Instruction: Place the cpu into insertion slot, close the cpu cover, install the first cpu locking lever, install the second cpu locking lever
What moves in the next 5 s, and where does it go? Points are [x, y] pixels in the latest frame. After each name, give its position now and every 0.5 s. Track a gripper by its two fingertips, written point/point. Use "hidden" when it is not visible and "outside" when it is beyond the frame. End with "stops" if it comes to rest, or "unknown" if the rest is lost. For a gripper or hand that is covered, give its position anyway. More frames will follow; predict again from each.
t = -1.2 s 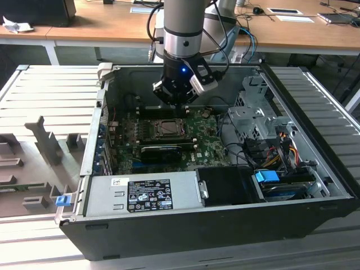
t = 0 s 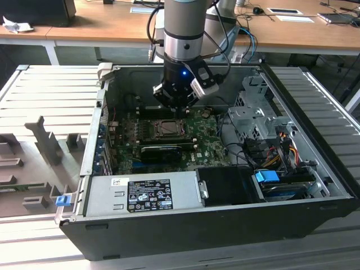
gripper: [179, 122]/[179, 122] [179, 123]/[179, 123] [179, 123]/[179, 123] [179, 124]/[179, 124] [179, 125]/[179, 125] [179, 127]/[179, 127] [180, 129]/[179, 129] [180, 130]/[180, 130] [180, 133]/[179, 133] [177, 135]/[177, 135] [175, 135]/[175, 135]

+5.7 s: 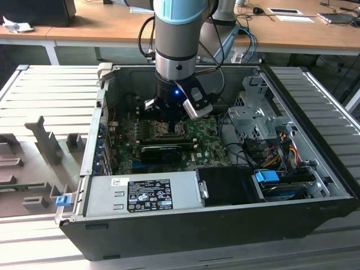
gripper: [173, 135]/[172, 135] [171, 136]/[171, 136] [167, 137]/[167, 137] [166, 138]/[165, 138] [165, 139]/[165, 139] [164, 139]/[164, 139] [164, 139]/[163, 139] stops

